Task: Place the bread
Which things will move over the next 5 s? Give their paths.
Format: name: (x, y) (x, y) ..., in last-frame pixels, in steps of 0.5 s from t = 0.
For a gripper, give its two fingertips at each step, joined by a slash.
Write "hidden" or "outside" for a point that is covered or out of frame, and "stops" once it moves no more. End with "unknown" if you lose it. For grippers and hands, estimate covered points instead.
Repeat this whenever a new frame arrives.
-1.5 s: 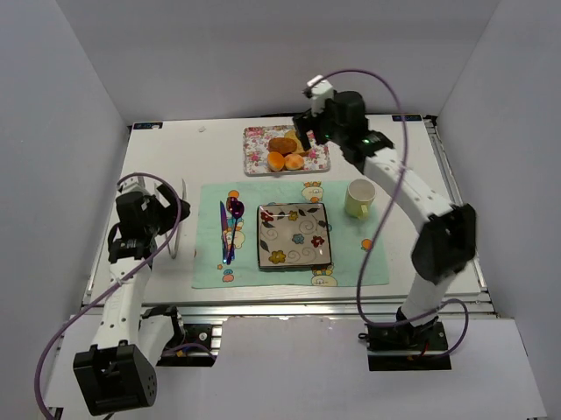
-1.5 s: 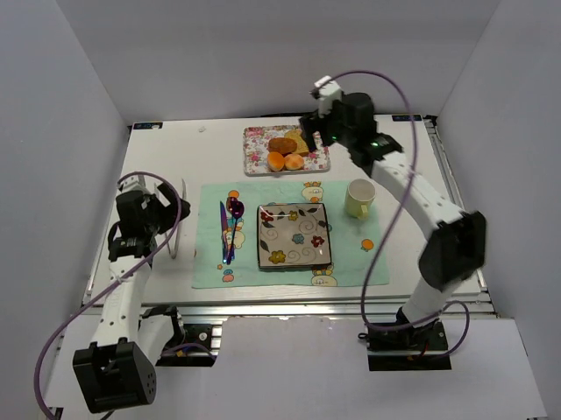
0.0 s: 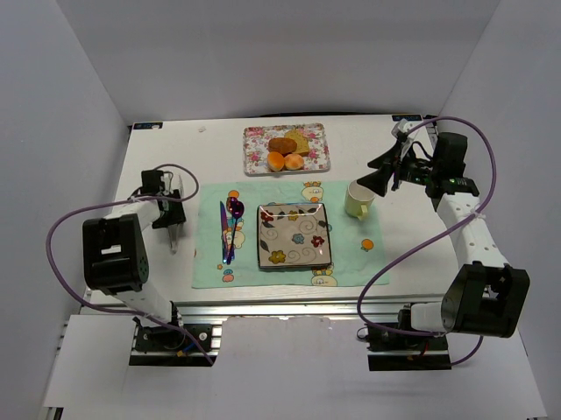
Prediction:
metal tongs: (174, 213) (179, 197) (224, 167) (247, 162) (251, 166) (251, 174) (255, 169) (253, 169) (250, 165) (245, 163) (248, 170)
robot's left gripper: (167, 225)/(182, 222) (183, 215)/(187, 213) (231, 169)/(240, 165) (243, 171)/(253, 166) (248, 178)/(258, 173) (253, 184)/(258, 181) (254, 180)/(261, 175) (251, 179)/(258, 174) (243, 172)/(251, 167) (242, 173)/(250, 168) (245, 182)/(253, 177)

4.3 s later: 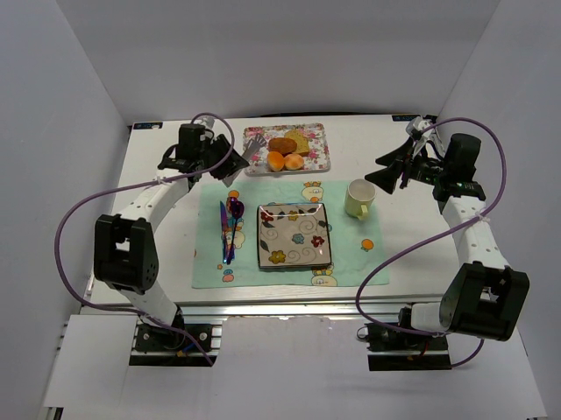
metal tongs: (244, 158) (246, 168) (250, 170) (253, 169) (254, 170) (252, 173) (265, 219) (271, 232) (239, 213) (194, 188) (182, 200)
orange bread roll: (275, 161) (275, 161) (275, 161) (275, 161) (275, 160) (274, 159) (294, 206) (297, 222) (300, 224) (307, 226) (306, 226)
robot's left gripper: (241, 169)/(249, 164) (243, 178)/(251, 173) (246, 182)/(255, 176) (248, 181)/(257, 175) (252, 181)/(258, 176) (252, 181)/(253, 180) (266, 241)/(267, 240) (260, 242)/(271, 240) (242, 211)/(242, 211) (185, 207)/(186, 207) (163, 214)/(188, 213)

